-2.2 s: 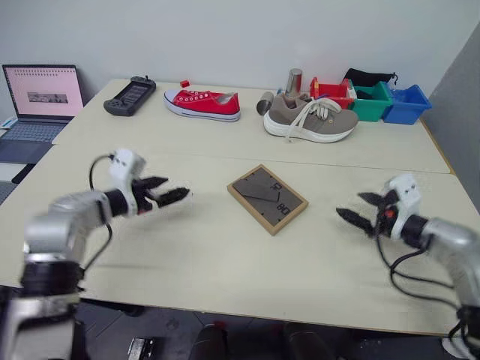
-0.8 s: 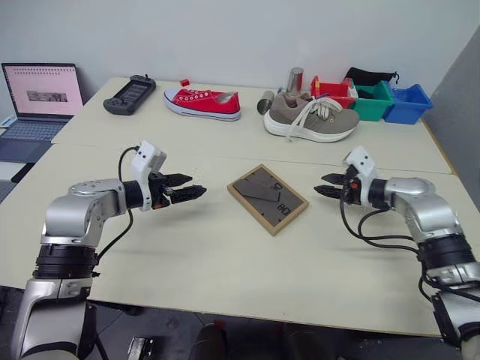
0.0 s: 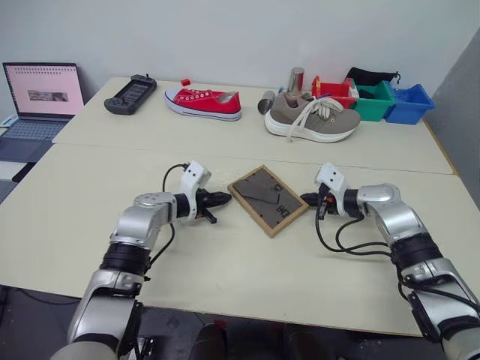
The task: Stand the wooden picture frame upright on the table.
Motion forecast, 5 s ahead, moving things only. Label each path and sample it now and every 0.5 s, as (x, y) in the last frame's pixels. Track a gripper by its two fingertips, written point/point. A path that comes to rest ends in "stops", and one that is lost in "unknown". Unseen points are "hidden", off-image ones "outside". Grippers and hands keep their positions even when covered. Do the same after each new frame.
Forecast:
wooden picture frame: (268, 201) (261, 207) (258, 209) (256, 209) (255, 209) (253, 206) (251, 202) (251, 196) (254, 184) (257, 174) (254, 174)
left gripper: (228, 195)/(231, 197) (232, 194)/(235, 196) (227, 201)/(230, 204) (227, 214)/(234, 207) (231, 219)/(240, 210) (234, 218)/(241, 210) (236, 216)/(241, 211) (238, 211)/(242, 208) (242, 203)/(246, 199) (244, 195)/(247, 191) (242, 195)/(245, 191)
right gripper: (301, 196)/(300, 198) (291, 205)/(290, 208) (297, 198)/(295, 200) (299, 201)/(297, 203) (286, 207)/(284, 209) (286, 207)/(284, 208) (289, 204)/(288, 206) (299, 195)/(296, 198) (278, 174)/(270, 186) (260, 160)/(243, 182) (260, 159)/(244, 180)

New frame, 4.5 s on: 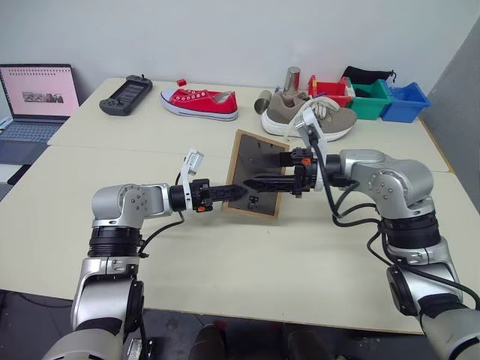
wooden picture frame: (257, 174) (254, 174) (251, 174) (250, 175) (250, 180) (254, 190) (261, 194) (265, 198) (266, 195) (269, 195) (269, 200)
left gripper: (244, 195)/(247, 191) (242, 195)/(245, 191) (240, 195)/(243, 191) (239, 195)/(242, 192) (239, 199)/(242, 195) (241, 205)/(244, 201) (248, 210)/(252, 205) (253, 215)/(257, 211) (254, 213)/(258, 208) (256, 215)/(259, 210) (256, 219)/(260, 214)
right gripper: (260, 160)/(243, 182) (260, 159)/(244, 180) (260, 159)/(245, 178) (265, 161)/(253, 181) (290, 165)/(278, 190) (305, 166)/(297, 199) (281, 171)/(280, 198) (269, 180)/(271, 190) (271, 177)/(273, 185) (275, 175)/(276, 186) (284, 168)/(283, 190)

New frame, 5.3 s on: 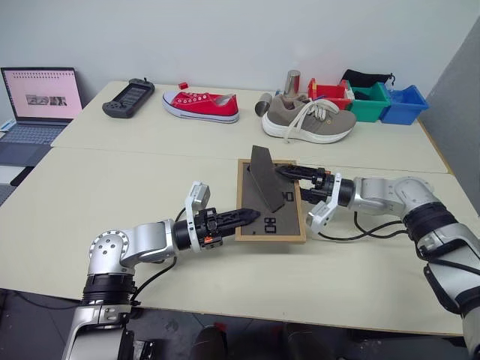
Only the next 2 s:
wooden picture frame: (270, 200) (270, 196) (270, 198) (278, 150) (262, 164)
left gripper: (257, 218)/(260, 214) (257, 216)/(260, 211) (243, 220)/(250, 205) (209, 177)/(229, 186) (199, 170)/(221, 191)
right gripper: (275, 169)/(281, 190) (275, 173)/(277, 178) (277, 174)/(279, 179) (277, 170)/(273, 173) (264, 186)/(258, 190)

